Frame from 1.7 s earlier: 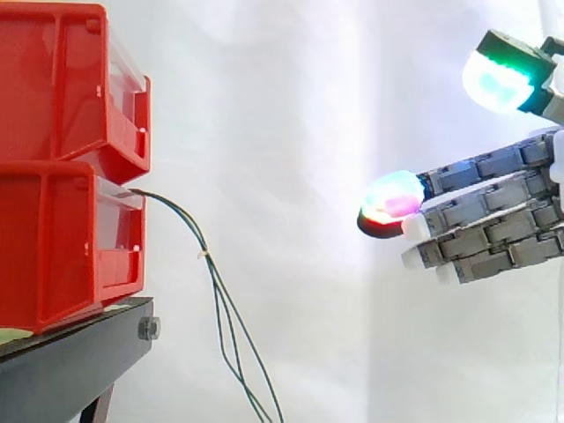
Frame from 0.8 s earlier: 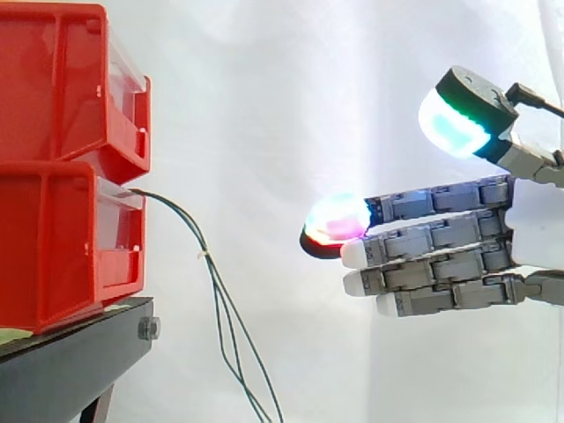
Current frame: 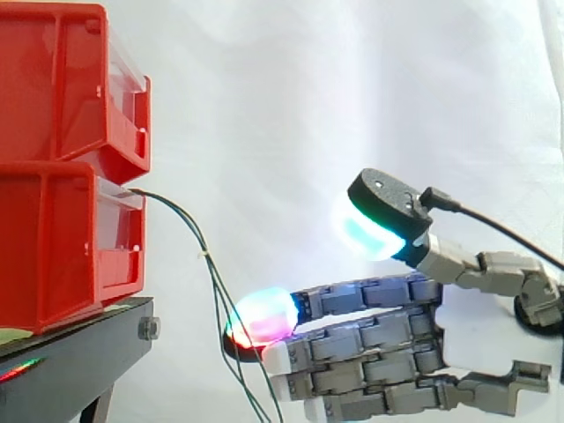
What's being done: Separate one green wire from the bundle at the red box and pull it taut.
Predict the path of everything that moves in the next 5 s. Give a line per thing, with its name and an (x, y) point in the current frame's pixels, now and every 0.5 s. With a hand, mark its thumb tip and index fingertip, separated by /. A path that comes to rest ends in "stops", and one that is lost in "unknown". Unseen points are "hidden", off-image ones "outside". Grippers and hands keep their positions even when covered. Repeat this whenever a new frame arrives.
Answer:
green wire: (214, 284) (211, 285) (208, 286) (214, 286) (215, 286) (216, 286) (218, 285) (223, 282) (229, 280) (237, 277) (250, 271)
green wire: (221, 282) (219, 283) (216, 283) (219, 283) (221, 283) (222, 283) (231, 280) (243, 276) (251, 274) (251, 275) (267, 266)
green wire: (217, 284) (214, 284) (211, 285) (215, 285) (216, 285) (217, 285) (219, 284) (226, 281) (233, 278) (241, 276) (259, 269)
five-fingered robot hand: (347, 222)/(237, 323) (315, 232)/(204, 338) (283, 242)/(172, 354) (254, 227)/(151, 336) (243, 231)/(157, 329) (241, 243)/(163, 326) (227, 206)/(149, 291) (222, 198)/(150, 276) (220, 206)/(156, 271) (220, 220)/(163, 268) (230, 194)/(175, 252)

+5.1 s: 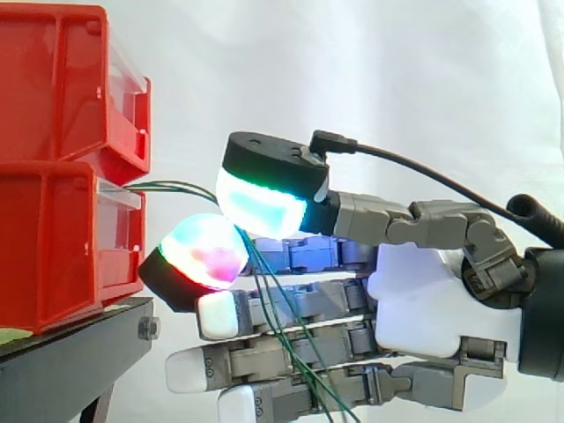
green wire: (254, 269) (252, 269) (253, 268) (268, 257) (289, 237) (292, 232) (303, 224) (312, 220) (314, 223) stops
green wire: (267, 265) (268, 264) (267, 265) (276, 257) (297, 238) (288, 237) (241, 252) (215, 261) (213, 261) stops
green wire: (262, 267) (259, 266) (260, 266) (276, 257) (298, 237) (300, 233) (314, 223) (322, 218) (319, 221) (315, 224) (274, 244)
five-fingered robot hand: (229, 201)/(178, 249) (229, 182)/(176, 246) (230, 187)/(180, 249) (242, 197)/(200, 248) (259, 178)/(223, 231) (263, 192)/(226, 227) (267, 174)/(234, 214) (269, 161)/(241, 206) (270, 167)/(242, 208) (271, 173)/(244, 211) (275, 155)/(245, 204)

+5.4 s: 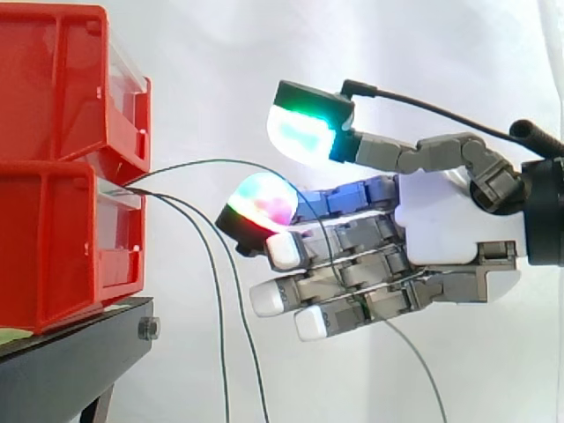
green wire: (317, 219) (327, 212) (335, 208) (338, 211) (337, 208) (337, 205) (344, 204) (353, 209) (352, 213) (347, 215) (340, 215)
green wire: (233, 263) (230, 264) (226, 265) (223, 266) stops
five-fingered robot hand: (278, 135)/(247, 197) (278, 140)/(251, 187) (279, 149)/(258, 184) (282, 155)/(264, 193) (283, 150)/(264, 190) (283, 144)/(263, 182) (285, 139)/(266, 178) (285, 142)/(269, 181) (285, 147)/(268, 188) (286, 148)/(269, 192) (288, 146)/(274, 195)

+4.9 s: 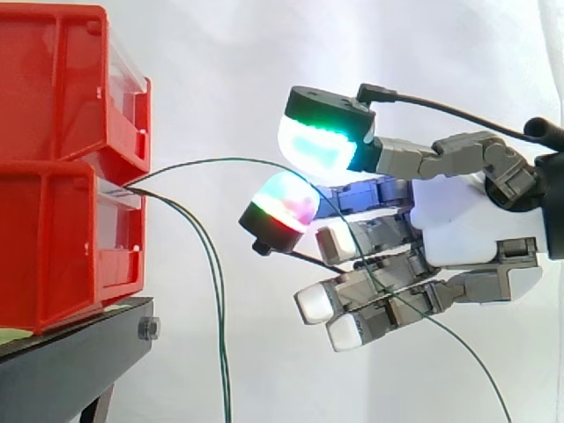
green wire: (340, 214) (342, 218) (345, 209) (347, 206) (341, 231) stops
five-fingered robot hand: (288, 144)/(273, 195) (287, 158)/(275, 197) (292, 150)/(280, 189) (295, 145)/(282, 186) (309, 194)/(296, 233) (310, 196)/(296, 235) stops

